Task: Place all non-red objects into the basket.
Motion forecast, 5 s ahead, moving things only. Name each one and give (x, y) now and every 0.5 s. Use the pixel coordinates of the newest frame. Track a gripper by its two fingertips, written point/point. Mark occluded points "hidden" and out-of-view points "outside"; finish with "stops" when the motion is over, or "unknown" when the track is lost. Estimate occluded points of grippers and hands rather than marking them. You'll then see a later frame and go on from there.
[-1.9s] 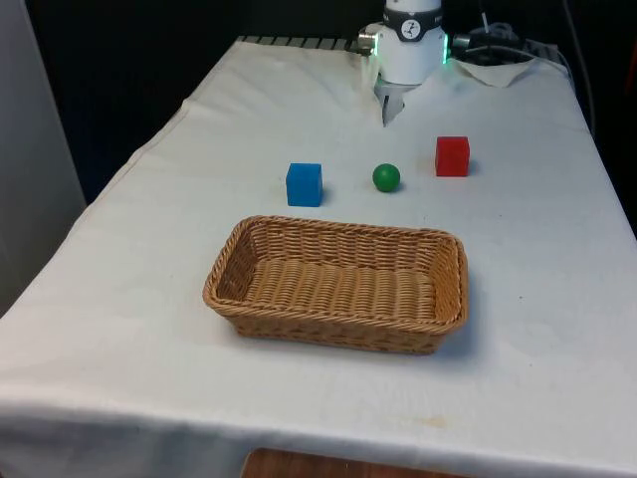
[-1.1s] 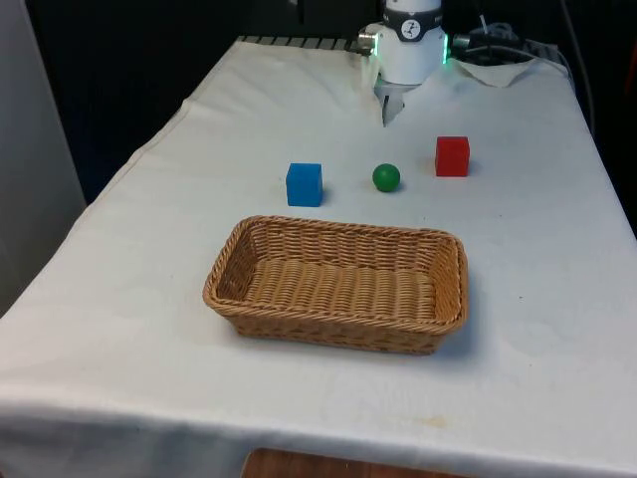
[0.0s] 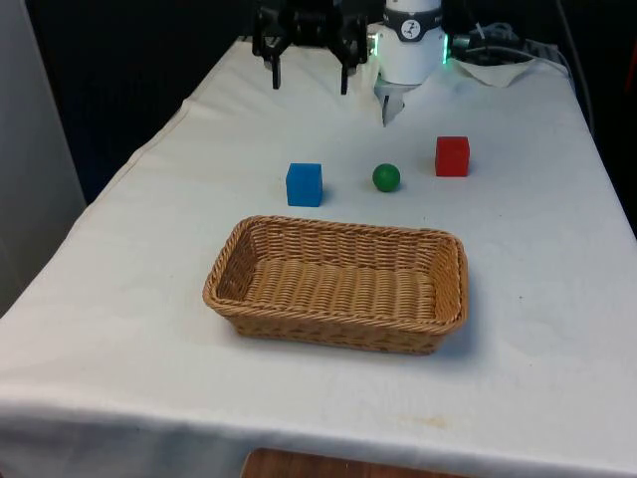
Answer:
blue cube: (305, 185) (305, 185) (305, 185) (305, 185) (306, 185) (307, 184) (303, 169) (298, 149) (298, 131) (303, 113) (312, 125)
black robot gripper: (276, 88)/(343, 94) (277, 114)/(342, 121) (277, 141)/(341, 148) (281, 158)/(337, 163) (285, 171)/(332, 176) (289, 185)/(327, 189) (285, 173)/(323, 175) (279, 153)/(318, 155) (278, 135)/(320, 137) (281, 119)/(325, 119) (290, 131)/(336, 132)

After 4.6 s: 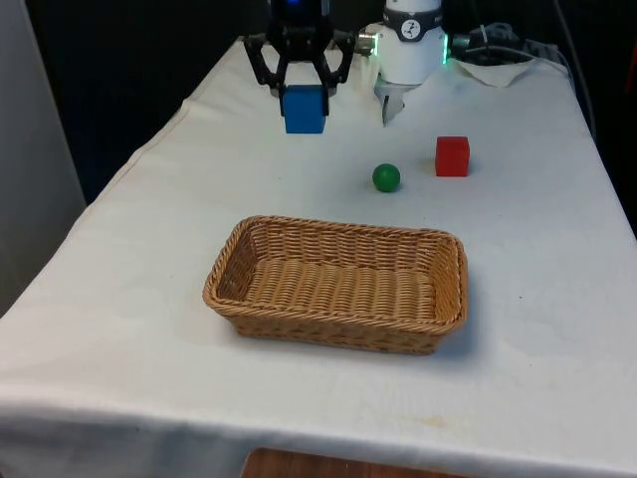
blue cube: (304, 110) (314, 129) (325, 149) (328, 188) (329, 231) (329, 264) (329, 275) stops
black robot gripper: (282, 116)/(326, 116) (292, 135)/(338, 136) (302, 155)/(350, 156) (304, 195)/(353, 195) (304, 237)/(354, 237) (301, 264)/(360, 264) (291, 255)/(368, 254) (286, 224)/(364, 222) (283, 193)/(362, 189) (288, 161)/(366, 155) (293, 135)/(370, 126)

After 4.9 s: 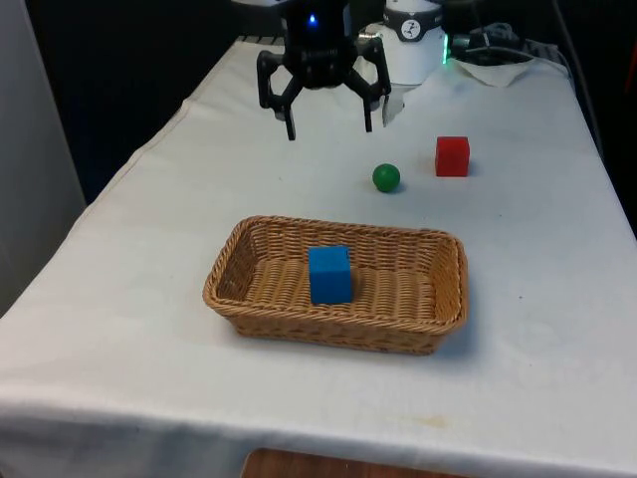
black robot gripper: (292, 139)/(369, 131) (298, 117)/(373, 107) (304, 95)/(377, 82) (304, 86)/(375, 76) (310, 84)/(379, 77) (324, 91)/(391, 85) (337, 109)/(402, 103) (347, 119)/(409, 113) (348, 132)/(410, 129) (350, 146)/(411, 143) (353, 155)/(413, 153)

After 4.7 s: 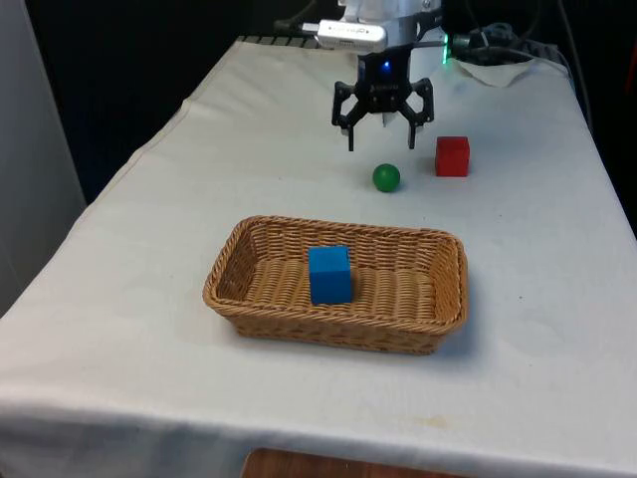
green ball: (386, 177) (386, 177) (386, 177) (386, 177) (386, 177) (386, 172) (386, 148) (388, 125) (390, 123) (393, 141) (396, 161)
black robot gripper: (351, 150)/(411, 148) (355, 158)/(414, 157) (358, 166)/(417, 165) (360, 174)/(418, 175) (362, 184)/(412, 185) (371, 184)/(402, 185) (370, 161)/(402, 162) (371, 139)/(404, 139) (373, 139)/(407, 139) (377, 157)/(411, 157) (377, 177)/(414, 177)

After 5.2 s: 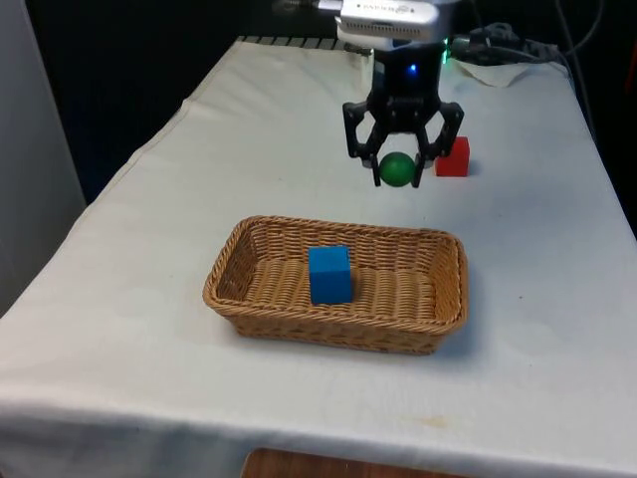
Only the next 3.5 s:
green ball: (397, 169) (405, 205) (407, 226) (408, 246) (411, 263) (418, 265) stops
black robot gripper: (377, 185)/(415, 186) (385, 221)/(424, 223) (380, 235)/(432, 237) (375, 248)/(440, 250) (370, 251)/(447, 252) (369, 209)/(447, 210) (374, 167)/(455, 165) (378, 134)/(459, 129)

